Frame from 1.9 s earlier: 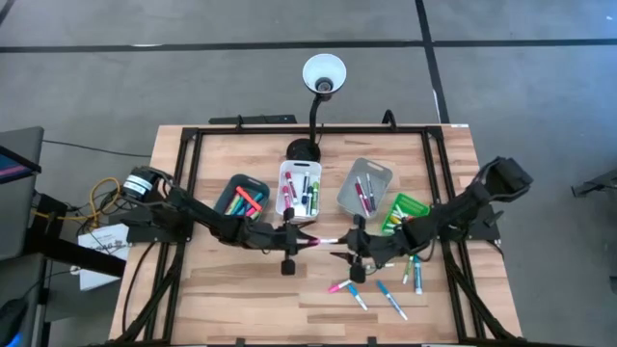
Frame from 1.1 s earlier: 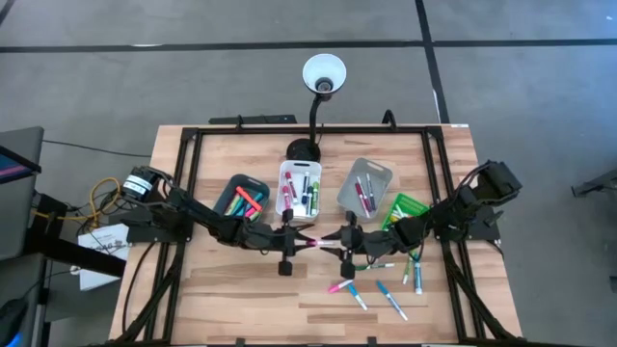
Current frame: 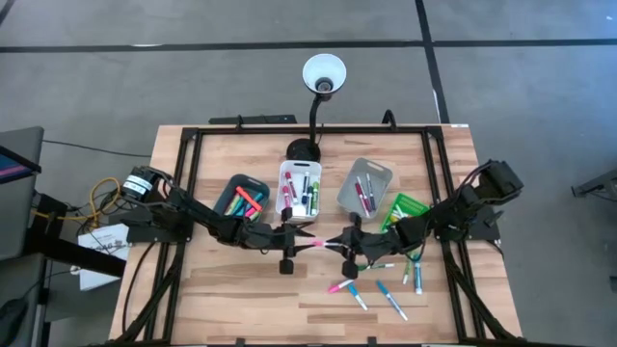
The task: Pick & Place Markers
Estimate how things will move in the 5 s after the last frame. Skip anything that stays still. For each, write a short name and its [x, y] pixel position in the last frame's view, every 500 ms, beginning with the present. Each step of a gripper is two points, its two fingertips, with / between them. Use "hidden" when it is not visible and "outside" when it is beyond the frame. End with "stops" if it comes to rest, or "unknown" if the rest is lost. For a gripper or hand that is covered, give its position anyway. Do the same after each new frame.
pink-capped white marker: [327, 244] [365, 239] [401, 227] [399, 227] [397, 227] [398, 227] [398, 227] [398, 227] [398, 227] [398, 227] hidden
thick teal marker: [417, 277] [417, 277] [417, 277] [417, 277] [417, 277] [417, 277] [418, 277] [414, 274] [390, 260] [349, 231] [309, 195]
dark green marker: [373, 266] [373, 266] [373, 266] [373, 266] [373, 266] [373, 266] [373, 266] [372, 265] [369, 260] [364, 254] [360, 248]
light green marker: [408, 269] [408, 269] [408, 269] [408, 269] [408, 269] [408, 269] [408, 269] hidden hidden hidden [391, 257]
robot's left gripper: [315, 237]/[315, 245] [315, 237]/[315, 246] [315, 234]/[316, 242] [315, 233]/[316, 241] [315, 234]/[316, 242] [315, 234]/[316, 242] [315, 234]/[316, 242] [315, 234]/[316, 242] [312, 229]/[312, 237] [303, 224]/[303, 233] [302, 229]/[302, 237]
robot's right gripper: [325, 246]/[326, 243] [361, 241]/[362, 239] [402, 228]/[403, 225] [402, 225]/[405, 222] [392, 229]/[398, 223] [397, 254]/[402, 251] [419, 276]/[427, 274] [416, 276]/[423, 273] [404, 274]/[406, 273] [351, 230]/[353, 228] [307, 187]/[310, 185]

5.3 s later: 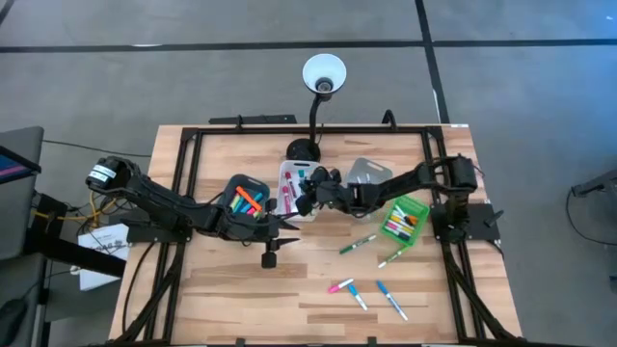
thick teal marker: [304, 186] [294, 186] [293, 186] [294, 186] [293, 184] [289, 179] stops
dark green marker: [358, 244] [355, 237] [352, 231] stops
white bin: [299, 191] [299, 191] [299, 191] [299, 191] [298, 189] [296, 182] stops
robot's left gripper: [300, 230]/[300, 238] [299, 230]/[299, 238] [301, 235]/[300, 243] [323, 253]/[322, 261] [339, 239]/[340, 245] [338, 230]/[339, 235] [340, 232]/[341, 243] [340, 230]/[342, 240] [336, 227]/[338, 237] [337, 233]/[337, 235] [340, 232]/[340, 233]
robot's right gripper: [301, 185]/[303, 183] [297, 186]/[302, 182] [306, 192]/[311, 183] [354, 219]/[356, 211] [383, 228]/[386, 222] [378, 245]/[380, 241] [365, 247]/[366, 243] stops

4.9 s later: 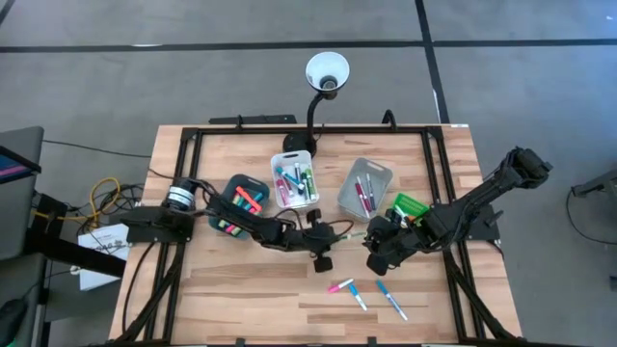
dark green marker: [347, 237] [360, 196] [359, 196] [339, 218] [332, 223] [332, 223] [334, 223] [335, 223] [365, 202] stops
robot's left gripper: [339, 238]/[339, 240] [342, 200]/[343, 202] [342, 201]/[343, 203] [323, 223]/[323, 225] [316, 223]/[316, 226] [318, 229]/[319, 231] [318, 224]/[319, 227] [319, 218]/[320, 226] stops
robot's right gripper: [363, 244]/[364, 240] [360, 245]/[361, 241] [358, 240]/[359, 236] [339, 233]/[341, 226] [330, 240]/[331, 227] [330, 229]/[333, 219] [331, 228]/[331, 227] [333, 224]/[334, 222] [364, 200]/[366, 197] [365, 193]/[367, 191] [364, 191]/[368, 186]

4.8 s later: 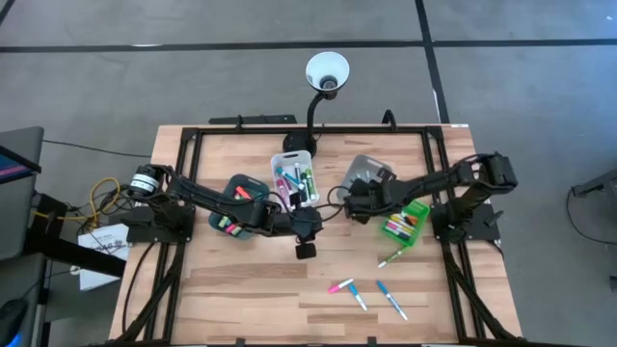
light green marker: [391, 257] [391, 257] hidden hidden hidden hidden hidden [359, 274] hidden hidden [351, 218]
gray bin: [363, 185] [364, 185] [368, 198] stops
robot's left gripper: [322, 219]/[323, 227] [323, 224]/[324, 232] [320, 250]/[320, 259] [314, 242]/[314, 250] stops
robot's right gripper: [365, 191]/[367, 188] [369, 205]/[373, 198] [383, 237]/[384, 231] [387, 274]/[388, 267] [393, 270]/[394, 263] [389, 262]/[389, 256] [376, 269]/[376, 266] [354, 254]/[354, 252] [360, 278]/[361, 269] [359, 274]/[359, 273] [355, 241]/[355, 239]

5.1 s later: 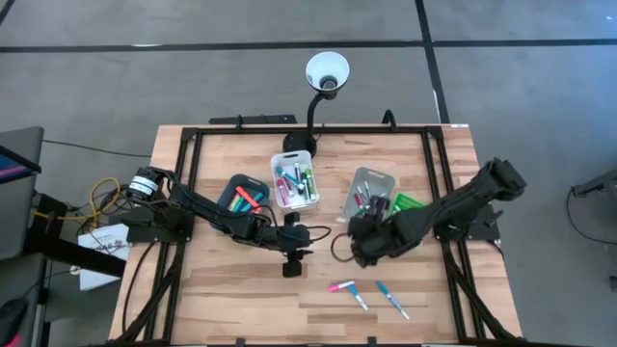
light green marker: [351, 218] [357, 189] hidden hidden [348, 202] stops
robot's left gripper: [313, 244]/[313, 252] [314, 244]/[314, 252] [314, 244]/[314, 252] [314, 244]/[314, 252] [314, 247]/[314, 255] [316, 266]/[315, 274] [318, 260]/[317, 269] [319, 254]/[319, 262] stops
robot's right gripper: [358, 228]/[358, 226] [366, 199]/[367, 197] [372, 202]/[373, 200] [373, 201]/[375, 194] [377, 220]/[380, 212] [357, 276]/[360, 269] [376, 298]/[379, 292] [381, 294]/[385, 288] [380, 293]/[384, 287] [381, 286]/[383, 285] [353, 254]/[354, 253]

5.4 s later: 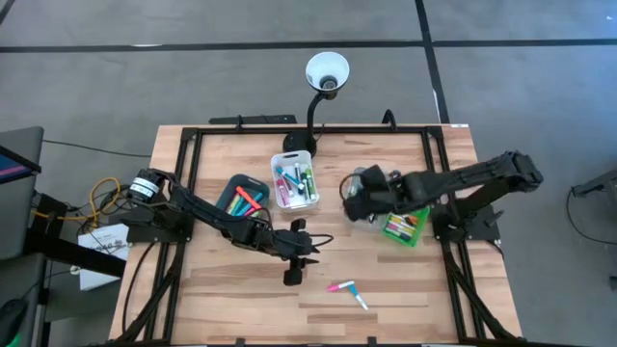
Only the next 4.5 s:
short blue-capped marker: [357, 296] [357, 296] [357, 296] [357, 296] [357, 296] [358, 297] [358, 298] [369, 288] [386, 272] [402, 256]
robot's right gripper: [356, 195]/[359, 193] [364, 187]/[366, 186] [357, 197]/[361, 194] [352, 203]/[356, 199] [357, 259]/[360, 254] [356, 294]/[358, 289] [355, 297]/[357, 291] [354, 292]/[355, 291] [367, 267]/[369, 265] [405, 241]/[406, 239]

